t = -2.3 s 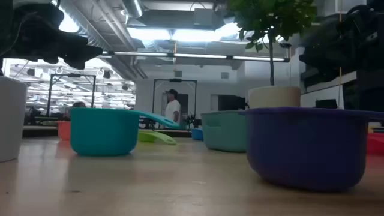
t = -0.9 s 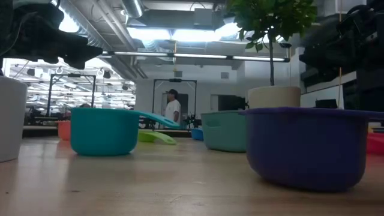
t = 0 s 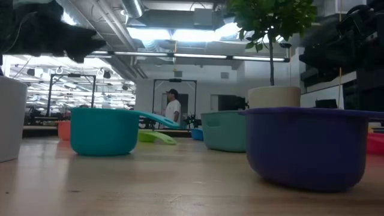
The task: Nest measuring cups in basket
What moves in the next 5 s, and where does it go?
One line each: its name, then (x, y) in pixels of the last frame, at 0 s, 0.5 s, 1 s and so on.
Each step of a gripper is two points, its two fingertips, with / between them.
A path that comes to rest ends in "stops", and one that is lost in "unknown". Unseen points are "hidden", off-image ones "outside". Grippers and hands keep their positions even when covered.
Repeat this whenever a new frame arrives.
teal measuring cup: (112, 130) (112, 130) (112, 130) (112, 130) (112, 130) (112, 130) (112, 130) (112, 130) (113, 130) (118, 130) (121, 130)
robot's left gripper: (106, 41)/(97, 32) (115, 7)/outside (162, 28)/(165, 13) (151, 69)/(156, 55) (130, 99)/(132, 90) (120, 108)/(118, 103) (113, 119)/(109, 115) (112, 135)/(108, 134) (116, 135)/(114, 134) (132, 133)/(131, 133) (137, 133)/(135, 133)

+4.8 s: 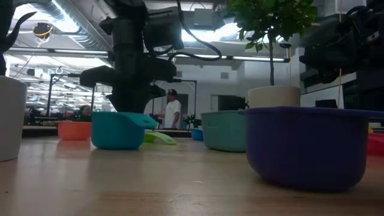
teal measuring cup: (121, 130) (121, 130) (119, 130) (126, 130) (130, 131) stops
robot's left gripper: (135, 133)/(134, 133) (140, 132)/(134, 133) (143, 128)/(134, 129) (153, 100)/(147, 100) (155, 57)/(151, 54) stops
robot's right gripper: (305, 55)/(300, 59) (305, 55)/(300, 59) (304, 55)/(300, 59) (304, 39)/(300, 46) outside (372, 13)/(364, 28) outside outside outside outside outside

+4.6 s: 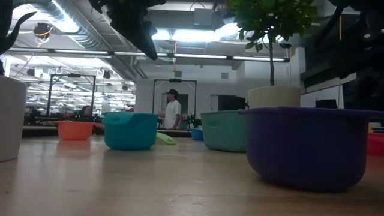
yellow measuring cup: hidden hidden (241, 57) (198, 38) (180, 32) (173, 27) (173, 26) (163, 18) (146, 18) (136, 47) (129, 68)
robot's left gripper: (156, 58)/(152, 55) (156, 58)/(153, 54) (161, 51)/(161, 44) (163, 36)/(166, 24) (163, 33)/(167, 22) (164, 32)/(167, 24) (165, 29)/(165, 29) (162, 28)/(162, 27) (121, 6)/(121, 6) (123, 34)/(123, 34) (113, 51)/(113, 51)
robot's right gripper: outside (368, 90)/(368, 90) (242, 55)/(242, 55) (208, 33)/(208, 34) (194, 36)/(195, 36) (191, 32)/(191, 32) (191, 31)/(192, 32) (192, 24)/(196, 30) (222, 20)/(225, 25) (211, 29)/(214, 33) (174, 29)/(179, 35)

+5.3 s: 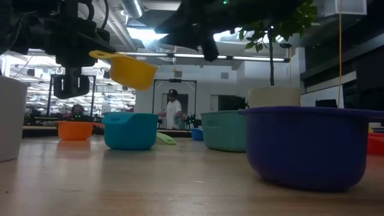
yellow measuring cup: (130, 70) (128, 70) (126, 73) (128, 70) (130, 72) (138, 80) (140, 81) (138, 86) (136, 93) (134, 104) (132, 115)
robot's left gripper: (113, 54)/(113, 54) (111, 54)/(111, 53) (110, 53)/(110, 53) (110, 53)/(110, 52) (111, 54)/(111, 54) (109, 66)/(110, 57) (94, 81)/(95, 70) stops
robot's right gripper: (155, 32)/(160, 40) (145, 52)/(150, 59) (145, 65)/(150, 71) (146, 68)/(151, 74) (148, 70)/(149, 71) (155, 81)/(155, 81) (152, 78)/(152, 78) (150, 85)/(151, 85) (150, 92)/(151, 93) (147, 91)/(149, 92) (146, 87)/(150, 91)

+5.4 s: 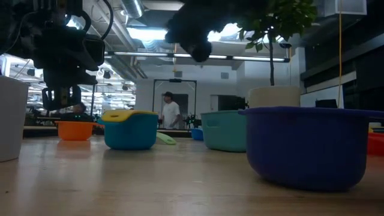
purple measuring cup: (311, 146) (311, 146) (311, 146) (311, 146) (311, 145) (307, 142) (255, 89) (213, 88) (171, 87) (128, 86) (133, 97)
robot's left gripper: (95, 81)/(95, 71) (95, 82)/(95, 71) (95, 81)/(95, 71) (95, 82)/(95, 71) (94, 83)/(94, 73) (93, 85)/(93, 74) (100, 75)/(100, 66) (107, 31)/(104, 21) (104, 18)/(100, 10) (103, 23)/(99, 15) (103, 22)/(99, 15)
robot's right gripper: (169, 29)/(167, 39) (260, 47)/(250, 60) (263, 63)/(253, 73) (273, 92)/(263, 100) (278, 117)/(268, 122) (272, 132)/(269, 134) (227, 102)/(227, 102) (150, 53)/(151, 53) (148, 59)/(148, 59) (150, 85)/(150, 85) (150, 97)/(150, 98)

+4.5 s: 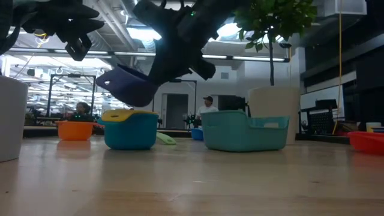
purple measuring cup: (128, 86) (133, 97) (129, 117) (129, 121) stops
robot's left gripper: (103, 23)/(99, 15) (103, 22)/(99, 15) (103, 22)/(99, 15) (101, 21)/(97, 13) (108, 26)/(105, 19) (113, 35)/(112, 23) (108, 30)/(112, 20) (58, 72)/(70, 67) (46, 95)/(61, 93) (58, 106)/(73, 105) (55, 113)/(70, 113)
robot's right gripper: (150, 85)/(150, 85) (150, 97)/(150, 98) (148, 95)/(152, 97) (146, 90)/(153, 95) (202, 62)/(205, 63) (246, 69)/(247, 71) (256, 86)/(255, 90) (252, 84)/(248, 88) (250, 86)/(246, 89) stops

